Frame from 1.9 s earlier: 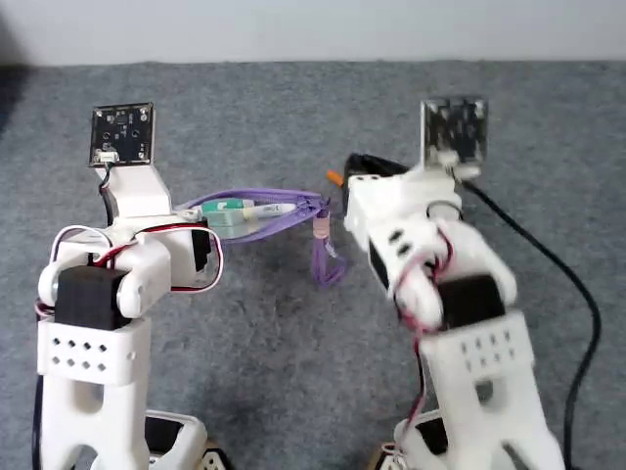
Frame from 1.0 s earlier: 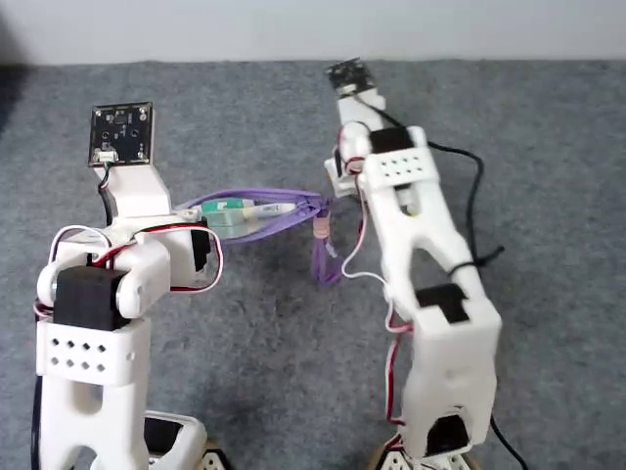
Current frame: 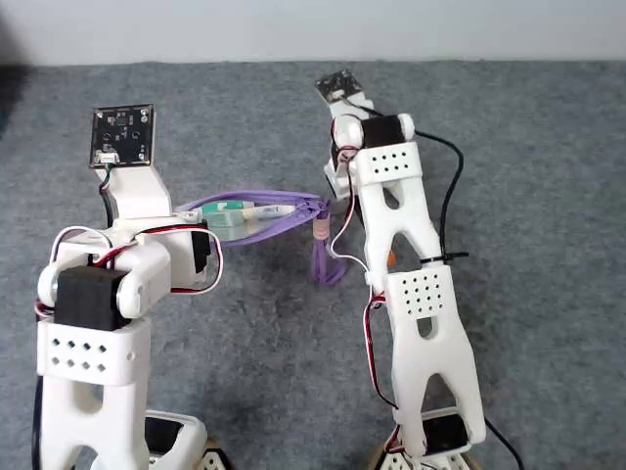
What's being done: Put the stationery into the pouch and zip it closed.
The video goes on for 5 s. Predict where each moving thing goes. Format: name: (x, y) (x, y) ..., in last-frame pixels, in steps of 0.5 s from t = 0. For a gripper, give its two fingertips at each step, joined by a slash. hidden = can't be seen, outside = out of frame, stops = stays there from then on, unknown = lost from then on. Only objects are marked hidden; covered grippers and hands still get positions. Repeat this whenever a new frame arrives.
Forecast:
translucent pouch with purple zipper: (249, 221) (249, 225) (252, 226) (259, 227) (264, 227) stops
orange and black marker: (371, 221) (365, 197) (360, 191) (349, 204) (347, 212) (341, 257) (292, 177) (270, 181) (239, 223) (238, 228) (238, 228)
left gripper: (194, 221)/(203, 225) (194, 225)/(203, 228) (200, 226)/(209, 231) (210, 228)/(220, 232) stops
right gripper: (352, 197)/(362, 192) (354, 178)/(364, 174) (352, 163)/(363, 159) (339, 163)/(353, 159) (335, 164)/(351, 162) (331, 217)/(346, 211) (285, 150)/(300, 142) (265, 162)/(278, 154) (250, 197)/(277, 173) (328, 169)/(339, 163) (378, 184)/(387, 178)

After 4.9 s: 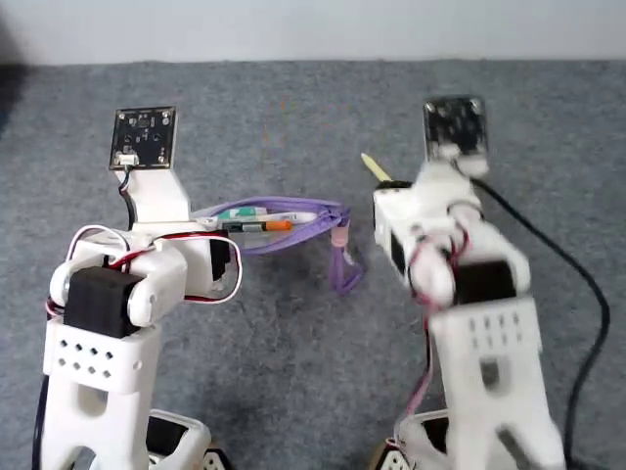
pale yellow pen: (400, 197) hidden hidden hidden hidden (395, 166) (403, 241) (340, 264) (301, 212) (263, 160) (253, 199)
right gripper: (378, 187)/(384, 181) (378, 174)/(399, 164) (374, 183)/(398, 171) (382, 186)/(392, 180) (383, 162)/(392, 157) (382, 144)/(391, 140) (385, 211)/(397, 206) (319, 242)/(336, 235) (287, 191)/(302, 184) (254, 140)/(269, 132) (285, 175)/(305, 162)

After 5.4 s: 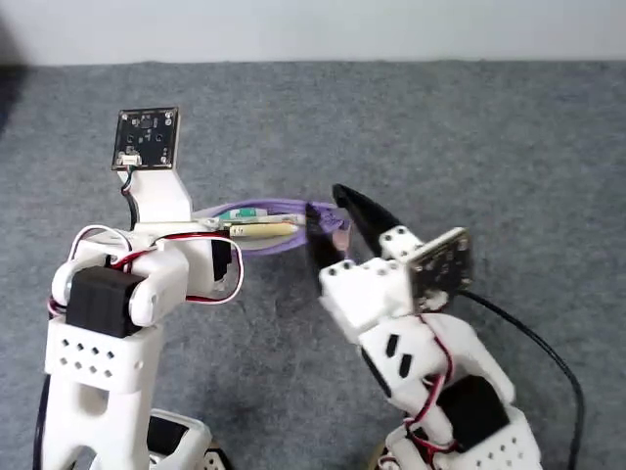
translucent pouch with purple zipper: (264, 227) (264, 227) (264, 227) (264, 227) (264, 227) (264, 227) (264, 228) (268, 230) (277, 224) (274, 215) (288, 234)
pale yellow pen: (245, 231) (245, 231) (245, 231) (245, 231) (245, 231) (245, 231) (245, 232) (247, 235) (257, 235) (266, 232) (274, 251)
left gripper: (216, 228)/(226, 232) (216, 228)/(226, 232) (216, 228)/(226, 232) (216, 228)/(226, 232) (216, 228)/(226, 232) (216, 228)/(226, 232) (216, 229)/(226, 233) (211, 235)/(234, 239) (189, 242)/(265, 246) (173, 255)/(253, 262) (173, 229)/(246, 232)
right gripper: (309, 203)/(335, 186) (360, 261)/(368, 255) (345, 253)/(356, 245) (339, 246)/(355, 237) (334, 240)/(354, 228) (328, 233)/(353, 220) (335, 230)/(360, 223) (343, 216)/(364, 205) (342, 199)/(363, 185) (333, 185)/(355, 167) (330, 209)/(350, 188)

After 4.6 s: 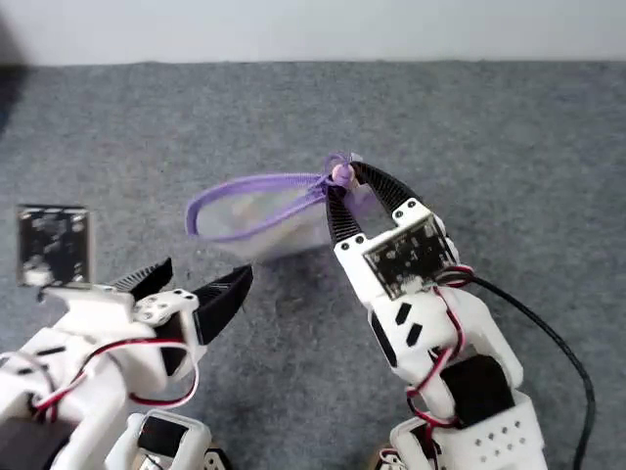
translucent pouch with purple zipper: (274, 213) (291, 239) (298, 233) (284, 235) (282, 239) (294, 235) (300, 235) (297, 244) (295, 244) (292, 242) (290, 239)
pale yellow pen: (268, 231) (276, 256) (285, 246) (275, 251) (274, 251) (286, 244) (285, 243) (284, 251) hidden hidden hidden
left gripper: (170, 258)/(250, 265) (174, 222)/(245, 223) (214, 175)/(265, 178) (234, 251)/(310, 278) (219, 244)/(294, 265) (215, 204)/(287, 225) (228, 173)/(294, 191) (207, 204)/(278, 224) (213, 219)/(284, 242) (228, 226)/(297, 253) (243, 234)/(310, 263)
right gripper: (332, 182)/(353, 164) (330, 215)/(349, 194) (337, 245)/(355, 223) (327, 215)/(346, 191) (314, 211)/(332, 186) (324, 243)/(341, 221) (327, 253)/(343, 231) (326, 236)/(343, 212) (324, 231)/(341, 207) stops

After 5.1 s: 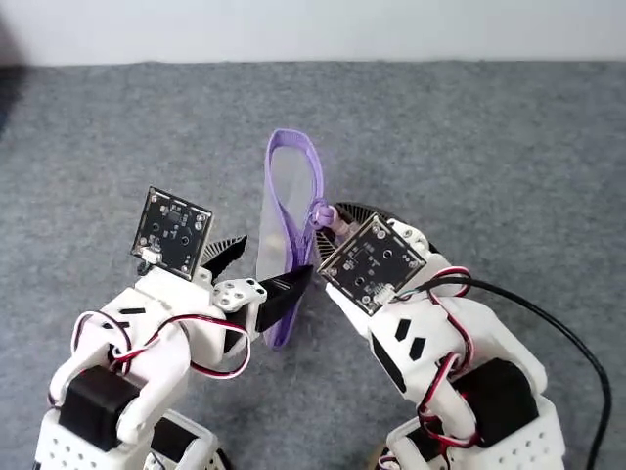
translucent pouch with purple zipper: (290, 239) (285, 238) (281, 236) (277, 235) (272, 237) (251, 269) (239, 285) (253, 281) (254, 282) (249, 288) (243, 290)
left gripper: (246, 235)/(313, 265) (252, 231)/(304, 255) (257, 228)/(295, 244) (262, 224)/(287, 234) (258, 224)/(272, 230) (248, 222)/(262, 227) (242, 224)/(255, 229) (240, 223)/(264, 235) (240, 223)/(269, 237) (240, 218)/(279, 249) (246, 225)/(263, 234)
right gripper: (319, 229)/(336, 205) (318, 229)/(336, 205) (318, 229)/(335, 205) (317, 229)/(335, 205) (315, 224)/(334, 198) (320, 173)/(336, 148) (310, 200)/(326, 174) (310, 205)/(326, 179) (305, 208)/(319, 183) (279, 225)/(291, 197) (278, 225)/(291, 197)

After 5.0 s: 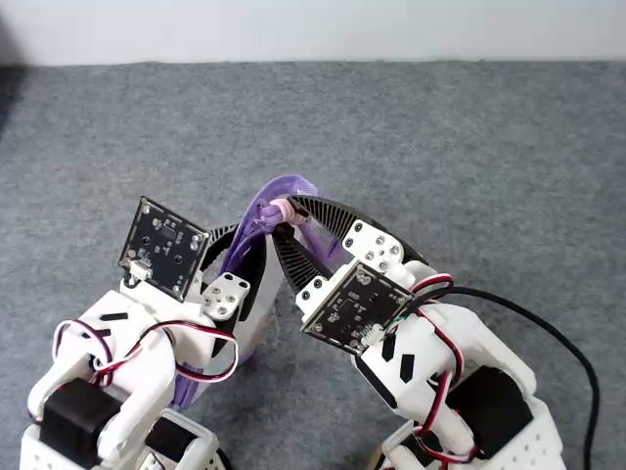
translucent pouch with purple zipper: (243, 290) (241, 289) (240, 288) (239, 287) (238, 286) (235, 286) (229, 285) (209, 251) (199, 224) (223, 261) (231, 270)
left gripper: (246, 225)/(263, 234) (243, 224)/(259, 232) (240, 228)/(256, 235) (237, 231)/(252, 239) (234, 235)/(248, 242) (232, 235)/(247, 242) (228, 233)/(243, 241) (210, 211)/(224, 219) (203, 194)/(216, 203) (234, 223)/(244, 232) (244, 232)/(252, 241)
right gripper: (278, 225)/(291, 197) (293, 195)/(306, 169) (298, 185)/(318, 158) (303, 175)/(330, 146) (307, 165)/(342, 134) (283, 186)/(302, 155) (269, 198)/(288, 158) (272, 190)/(291, 151) (291, 181)/(315, 146) (293, 194)/(315, 157) (296, 204)/(317, 166)

